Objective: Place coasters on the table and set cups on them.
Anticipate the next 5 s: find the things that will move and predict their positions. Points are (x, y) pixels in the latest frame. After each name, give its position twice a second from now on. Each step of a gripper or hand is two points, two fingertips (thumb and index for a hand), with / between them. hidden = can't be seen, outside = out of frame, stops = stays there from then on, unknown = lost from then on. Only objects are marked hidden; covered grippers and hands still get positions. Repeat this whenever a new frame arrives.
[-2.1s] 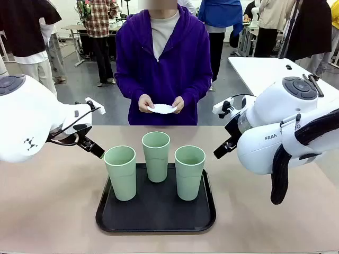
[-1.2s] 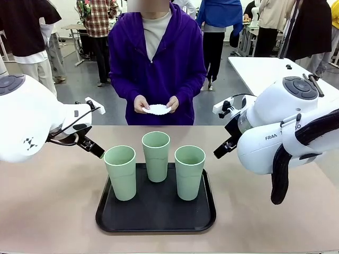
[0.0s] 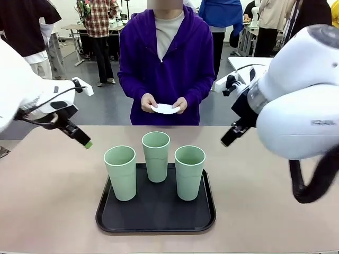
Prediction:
white scalloped paper coaster: (164, 108) (159, 109) (158, 108) (158, 108) (158, 108) (157, 108) (156, 107) (116, 122) (67, 141) (50, 149) (49, 150)
stack of white paper coasters: (166, 109) (161, 109) (160, 109) (160, 108) (161, 108) (161, 108) (161, 107) (161, 107) (162, 107) (162, 108) (159, 107)
hand on the left: (157, 107)/(156, 111) (152, 107)/(151, 112) (152, 106)/(151, 111) (152, 106)/(151, 111) (153, 106)/(152, 111) (151, 106)/(152, 111) (150, 107)/(152, 111) (112, 120)/(109, 121) (64, 137)/(56, 134) (46, 147)/(38, 142) (104, 123)/(99, 126)
hand on the right: (173, 107)/(175, 112) (167, 106)/(170, 112) (167, 106)/(170, 111) (167, 106)/(169, 111) (167, 106)/(168, 111) (168, 106)/(166, 111) (168, 106)/(164, 111) (168, 106)/(164, 111) (168, 106)/(164, 111) (169, 106)/(165, 111) (165, 106)/(161, 110)
robot's left gripper: (89, 146)/(72, 134) (65, 159)/(50, 144) (69, 153)/(55, 142) (33, 132)/(40, 144) (1, 141)/(10, 162) outside stops
robot's right gripper: (245, 128)/(225, 143) (277, 138)/(255, 158) (272, 140)/(249, 153) (299, 151)/(285, 135) (319, 157)/(316, 127) (325, 162)/(324, 134) stops

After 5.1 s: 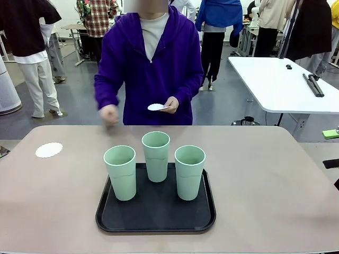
hand on the left: (116, 118)/(112, 122) (128, 114)/(125, 118) (140, 110)/(138, 114) (151, 106)/(150, 110) (155, 105)/(155, 109) (157, 104)/(157, 108) stops
hand on the right: (165, 106)/(160, 110) (163, 105)/(159, 110) (161, 105)/(158, 110) (160, 105)/(158, 110) (166, 104)/(163, 109) (168, 103)/(166, 108) stops
robot's left gripper: outside outside outside outside (9, 142)/(17, 143) (56, 151)/(58, 139) (65, 165)/(68, 151) (67, 160)/(71, 146) (74, 156)/(83, 140) (82, 170)/(92, 153) (91, 178)/(100, 162)

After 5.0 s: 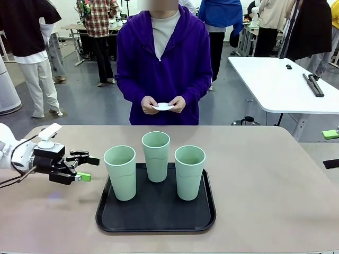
light green cup: (121, 173) (121, 173) (121, 173) (121, 173) (121, 173) (122, 173) (123, 173) (126, 174) (124, 166) (115, 144) (106, 123)
robot's left gripper: (91, 178)/(100, 162) (91, 178)/(100, 163) (94, 180)/(104, 164) (100, 178)/(109, 160) (108, 181)/(117, 164) (111, 185)/(120, 168) (118, 190)/(127, 173) (126, 191)/(135, 174) (135, 187)/(139, 180) (125, 180)/(134, 164) (108, 131)/(116, 117)

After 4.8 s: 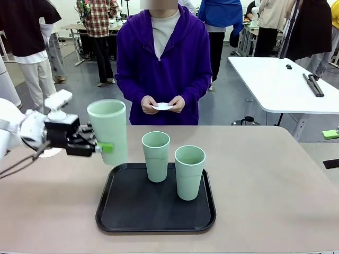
light green cup: (110, 131) (101, 112) (80, 102) (25, 87) (15, 96) (21, 101) (25, 107) (30, 113) (34, 119) (39, 125) (38, 129)
robot's left gripper: (113, 147)/(121, 132) (108, 130)/(115, 116) (87, 118)/(92, 105) (34, 97)/(35, 88) (28, 107)/(25, 100) (30, 110)/(27, 103) (30, 110)/(27, 103) (36, 118)/(34, 112) (44, 128)/(43, 122) (47, 133)/(46, 126) (46, 138)/(47, 130)

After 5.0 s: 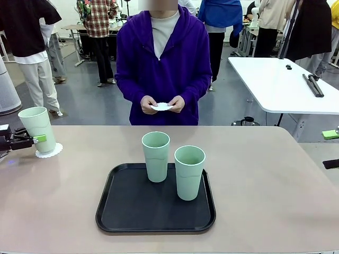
robot's left gripper: (46, 138)/(47, 130) (47, 142)/(48, 133) (46, 145)/(47, 135) (45, 146)/(48, 135) (44, 147)/(47, 137) (37, 147)/(40, 137) (27, 146)/(29, 135) (4, 127)/outside outside outside (4, 144)/(0, 124)

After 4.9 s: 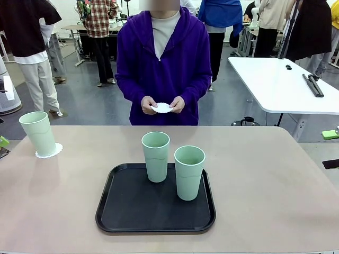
robot's left gripper: (5, 144)/(1, 124) (2, 147)/outside (3, 147)/outside (2, 149)/outside outside outside outside outside outside outside outside

